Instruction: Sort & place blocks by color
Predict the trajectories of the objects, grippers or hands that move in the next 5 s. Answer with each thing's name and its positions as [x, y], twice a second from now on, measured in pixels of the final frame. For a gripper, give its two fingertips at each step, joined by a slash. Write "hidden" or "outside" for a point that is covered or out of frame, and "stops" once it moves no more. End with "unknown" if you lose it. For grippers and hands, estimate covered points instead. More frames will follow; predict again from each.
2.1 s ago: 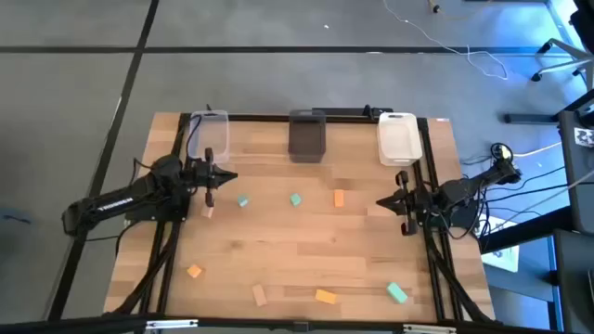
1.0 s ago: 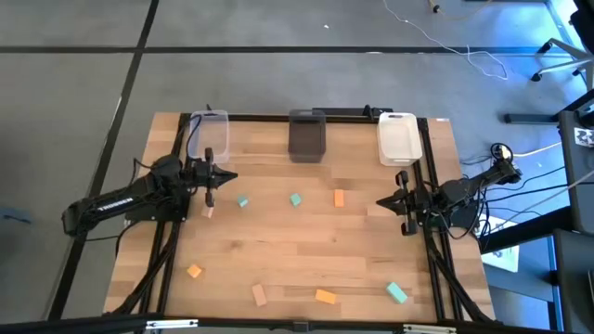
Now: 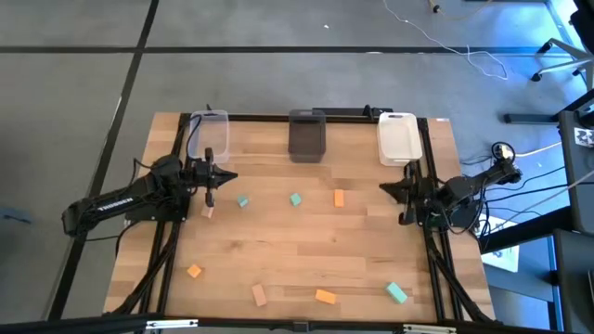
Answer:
robot's left gripper: [238, 177]/[238, 177] [238, 177]/[238, 177] [238, 175]/[238, 175] [232, 165]/[232, 165] [230, 153]/[230, 153] [240, 150]/[240, 150] stops
robot's right gripper: [380, 184]/[380, 184] [383, 175]/[383, 175] [385, 199]/[386, 196] [386, 194]/[397, 191] [392, 187]/[404, 186] [397, 200]/[409, 199] [390, 195]/[401, 195] [342, 184]/[350, 183] [332, 195]/[340, 194] [333, 192]/[340, 192] [336, 183]/[344, 180]

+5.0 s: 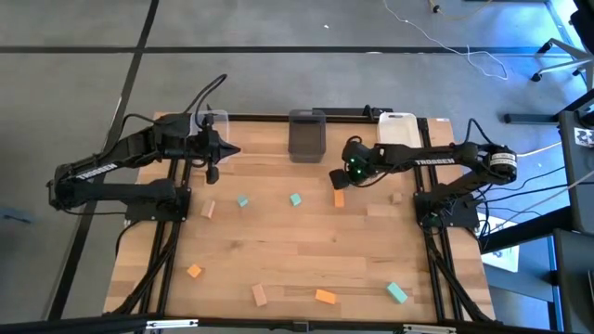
robot's right gripper: [336, 183]/[344, 180] [349, 184]/[360, 180] [326, 191]/[336, 187] [324, 193]/[334, 191] [331, 188]/[342, 186] [332, 193]/[343, 191] [335, 195]/[345, 193] [334, 193]/[344, 191] [334, 193]/[344, 191] [330, 198]/[340, 196] [331, 199]/[341, 198]

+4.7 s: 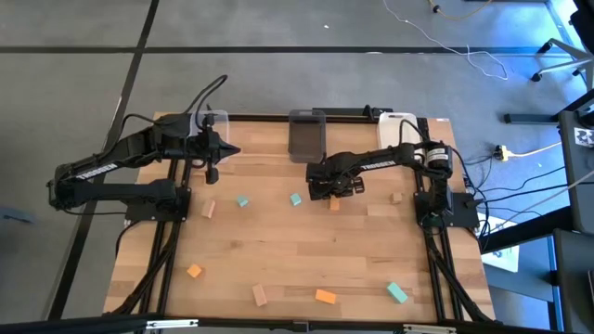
orange rectangular block: [334, 201] [336, 202] [343, 197] [353, 187] [376, 163] [390, 146] stops
robot's right gripper: [330, 198]/[340, 197] [333, 199]/[340, 198] [335, 194]/[342, 192] [349, 186]/[356, 182] [372, 160]/[380, 156] [386, 136]/[394, 133] [389, 136]/[397, 134] [390, 141]/[397, 140] [387, 142]/[397, 140] [370, 121]/[379, 119] [357, 118]/[365, 111]

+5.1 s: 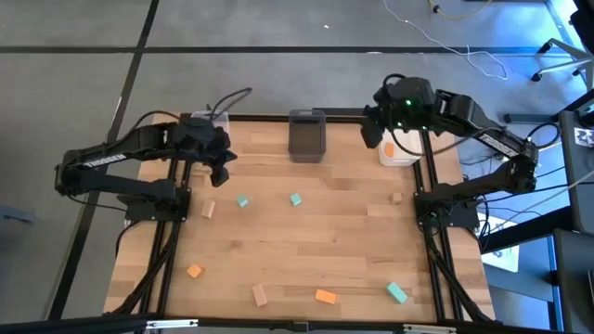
robot's left gripper: [236, 158]/[236, 158] [222, 179]/[222, 179] [223, 184]/[223, 184] [223, 184]/[223, 184] [214, 183]/[214, 184] [215, 177]/[226, 184] [223, 177]/[234, 185] [235, 189]/[244, 201] [241, 194]/[248, 206] [237, 197]/[245, 209] [241, 200]/[248, 211]
robot's right gripper: [356, 121]/[363, 113] [349, 162]/[348, 150] [351, 169]/[348, 157] stops

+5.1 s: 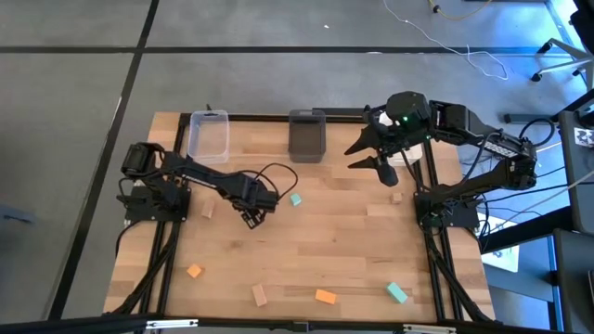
robot's left gripper: [241, 200]/[249, 211] [242, 198]/[249, 209] [244, 200]/[248, 206] [245, 200]/[248, 203] [251, 190]/[252, 192] [259, 184]/[259, 184] [268, 171]/[268, 171] [292, 131]/[292, 131] [302, 141]/[302, 141] [302, 146]/[302, 147] [302, 144]/[305, 147]

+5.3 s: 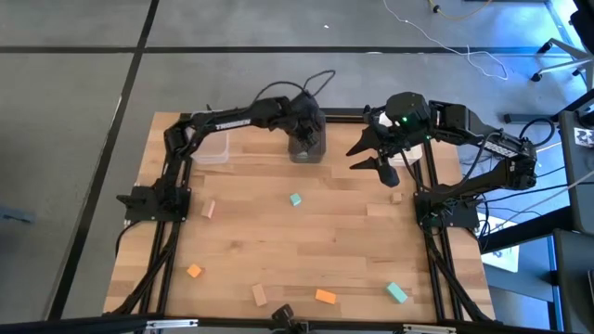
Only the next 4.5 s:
robot's left gripper: [309, 131]/[311, 134] [292, 144]/[294, 148] [263, 184]/[263, 189] [241, 197]/[242, 202] [232, 199]/[233, 204] stops
robot's right gripper: [350, 168]/[347, 156] [349, 167]/[347, 156] [346, 176]/[342, 164] [328, 188]/[324, 176] [305, 204]/[300, 195] [296, 205]/[290, 196] [297, 200]/[292, 191] [299, 202]/[294, 194] [297, 204]/[292, 196] [297, 205]/[293, 199]

